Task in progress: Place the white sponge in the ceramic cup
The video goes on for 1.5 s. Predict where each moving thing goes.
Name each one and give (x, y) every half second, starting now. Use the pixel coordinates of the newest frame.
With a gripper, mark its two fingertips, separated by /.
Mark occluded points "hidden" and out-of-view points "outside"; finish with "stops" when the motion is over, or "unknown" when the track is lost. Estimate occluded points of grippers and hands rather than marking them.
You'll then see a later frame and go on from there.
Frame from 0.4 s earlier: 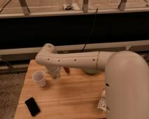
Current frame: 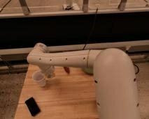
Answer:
white sponge: (50, 75) (44, 75) (42, 75) (40, 75)
robot's right gripper: (53, 77)/(52, 78) (47, 77)/(46, 77) (44, 76)/(42, 77) (49, 74)/(37, 78)

